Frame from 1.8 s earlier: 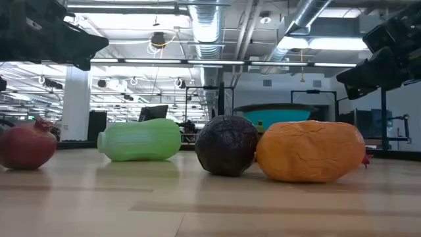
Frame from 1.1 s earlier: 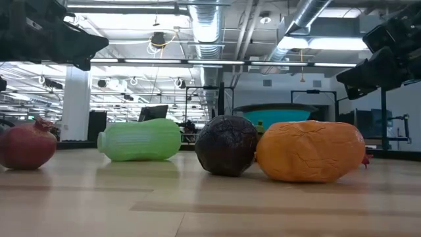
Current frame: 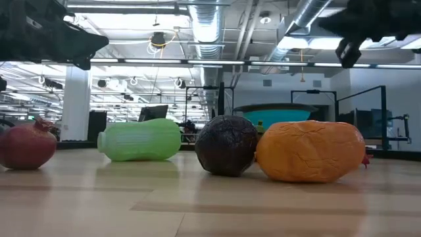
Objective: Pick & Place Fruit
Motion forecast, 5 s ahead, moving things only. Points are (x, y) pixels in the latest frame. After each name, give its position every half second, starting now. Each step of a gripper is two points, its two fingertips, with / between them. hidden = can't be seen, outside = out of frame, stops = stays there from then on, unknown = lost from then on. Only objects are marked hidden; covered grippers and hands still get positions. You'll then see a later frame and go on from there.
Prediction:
small red pomegranate-like fruit: (347, 153) (347, 153) (347, 153) (347, 153) hidden hidden hidden (311, 88) (289, 32) (265, 12) (261, 37)
robot's left gripper: (108, 42)/(108, 41) (109, 45)/(109, 45) (113, 52)/(113, 52) (114, 46)/(114, 46) (114, 46)/(114, 46) (114, 46)/(114, 46) (114, 46)/(114, 46) (114, 45)/(114, 45) stops
robot's right gripper: (318, 26)/(318, 27) (378, 97)/(375, 109) (384, 160)/(382, 157) (345, 170)/(353, 168) (339, 154)/(346, 155) (336, 150)/(343, 153) (328, 142)/(335, 145) (312, 109)/(320, 109) (281, 16)/(290, 27) (254, 12)/(262, 18) (253, 40)/(260, 46)

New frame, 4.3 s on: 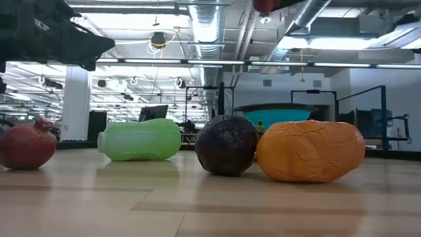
small red pomegranate-like fruit: (266, 2) (262, 27) (259, 51) (257, 70) (258, 77) (262, 87) hidden hidden hidden hidden hidden
robot's left gripper: (114, 44)/(114, 44) (114, 42)/(114, 42) (114, 41)/(114, 41) (114, 40)/(114, 40) (114, 39)/(114, 39) (114, 38)/(114, 38) (114, 36)/(114, 36) stops
robot's right gripper: (260, 2)/(269, 10) (254, 27)/(261, 33) (254, 54)/(261, 59) (254, 76)/(262, 79) (251, 77)/(259, 81) (262, 101)/(271, 102) (265, 128)/(276, 129) (264, 113)/(276, 115) (252, 57)/(257, 64) (259, 113)/(268, 111) (257, 119)/(261, 117)

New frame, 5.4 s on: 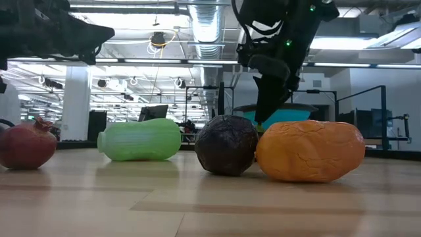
green pear: (260, 140) (260, 140) (262, 140) (263, 142) (263, 144) (263, 144) (263, 144) (265, 141) (274, 125) (282, 109) hidden
robot's right gripper: (257, 122)/(260, 122) (258, 123)/(261, 123) (264, 111)/(264, 111) (284, 90)/(286, 91) (261, 112)/(270, 111) (269, 128)/(273, 127) (266, 127)/(270, 126) (269, 130)/(270, 130) (261, 69)/(261, 69) (279, 89)/(280, 89) (280, 117)/(282, 116)

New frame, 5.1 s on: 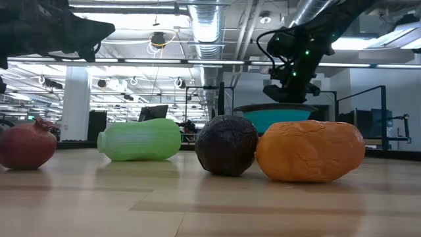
red-orange mango: (276, 149) (276, 149) (276, 149) (276, 149) (276, 149) (275, 139) (262, 69) (264, 93) (261, 104) hidden hidden
robot's left gripper: (115, 28)/(115, 28) (115, 28)/(115, 28) (115, 27)/(115, 27) (115, 27)/(114, 27) (118, 36)/(118, 35) (120, 41)/(120, 40) (120, 40)/(120, 40) (120, 37)/(120, 37) stops
robot's right gripper: (280, 117)/(282, 117) (278, 108)/(287, 106) (259, 61)/(268, 65) (297, 82)/(285, 94) (315, 119)/(268, 121) (300, 154)/(272, 148) (255, 49)/(256, 57) (255, 98)/(265, 101) (253, 106)/(266, 110) (249, 77)/(264, 85) (241, 7)/(245, 28)

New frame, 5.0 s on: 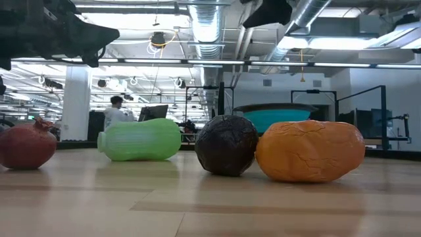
dark avocado: (227, 145) (227, 145) (229, 146) (237, 133) (251, 57) (271, 67) (276, 107) hidden hidden hidden hidden
robot's left gripper: (119, 34)/(119, 34) (119, 33)/(119, 33) (120, 35)/(120, 34) (122, 41)/(122, 41) (122, 37)/(122, 37) (122, 35)/(122, 35) (122, 35)/(122, 34) (121, 34)/(121, 34) (126, 41)/(126, 40) (124, 107)/(122, 107) (133, 136)/(129, 138)
robot's right gripper: (240, 5)/(244, 28) (205, 61)/(213, 97) (213, 136)/(223, 151) (226, 139)/(230, 148) (247, 24)/(255, 33) (261, 82)/(272, 81) (265, 108)/(279, 105) (266, 104)/(282, 100) (231, 52)/(242, 57) (234, 43)/(249, 53) (237, 41)/(253, 52)

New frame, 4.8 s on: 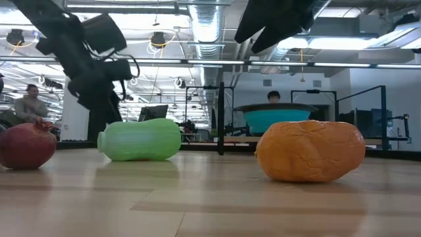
dark red apple: hidden hidden hidden (156, 67) (159, 66) (161, 65) (173, 81) (197, 54) (224, 13) (230, 5) (225, 0)
robot's left gripper: (124, 129)/(120, 128) (134, 148)/(129, 151) (146, 118)/(143, 110) (158, 84)/(156, 56) (160, 82)/(159, 53) (162, 80)/(161, 50) (166, 76)/(162, 44) outside outside outside outside
robot's right gripper: (237, 42)/(253, 52) (239, 35)/(254, 48) (249, 34)/(266, 52) (189, 5)/(198, 16) (168, 56)/(173, 44) (161, 67)/(167, 54) (163, 70)/(174, 66) (192, 50)/(208, 62) outside outside/(228, 7) outside

